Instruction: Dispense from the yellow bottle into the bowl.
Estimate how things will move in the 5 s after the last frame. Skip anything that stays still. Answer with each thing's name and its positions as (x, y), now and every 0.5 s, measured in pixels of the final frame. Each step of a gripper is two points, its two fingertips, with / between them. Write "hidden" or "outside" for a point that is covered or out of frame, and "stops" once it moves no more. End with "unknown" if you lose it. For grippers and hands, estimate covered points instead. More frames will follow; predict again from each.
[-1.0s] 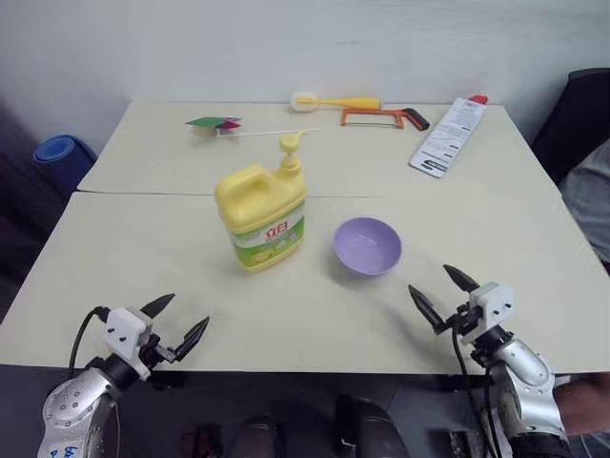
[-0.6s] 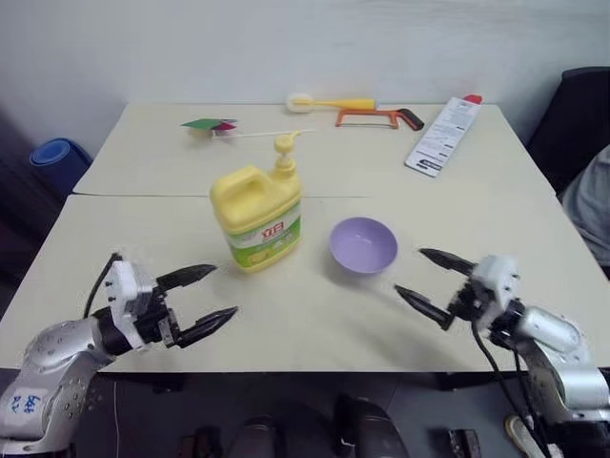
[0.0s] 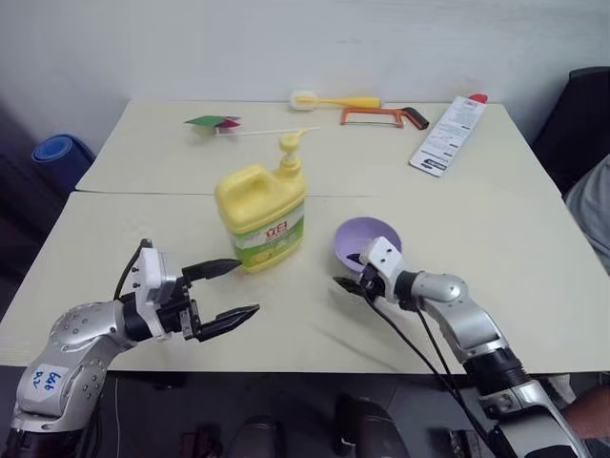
purple bowl: (367, 246) (368, 222) (345, 154) (325, 137) (315, 125) (317, 132) stops
left gripper: (242, 262)/(260, 306) (235, 198)/(254, 238) (291, 105)/(295, 109) (295, 109)/(297, 113) (290, 112)/(293, 115) (295, 118)/(298, 122) (295, 124)/(298, 128) (293, 129)/(296, 132) stops
right gripper: (332, 278)/(346, 257) (344, 248)/(350, 242) (323, 187)/(329, 177) (307, 172)/(313, 161) (296, 159)/(302, 148) (297, 164)/(303, 154) (299, 161)/(305, 150) stops

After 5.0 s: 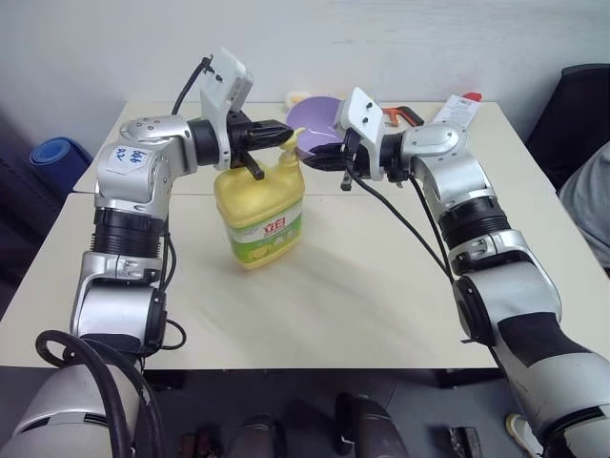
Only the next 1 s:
purple bowl: (319, 130) (320, 134) (398, 164)
left gripper: (292, 128)/(295, 132) (291, 133)/(294, 136) (212, 117)/(214, 122)
right gripper: (301, 161)/(309, 151) (302, 165)/(309, 155) (373, 190)/(380, 182)

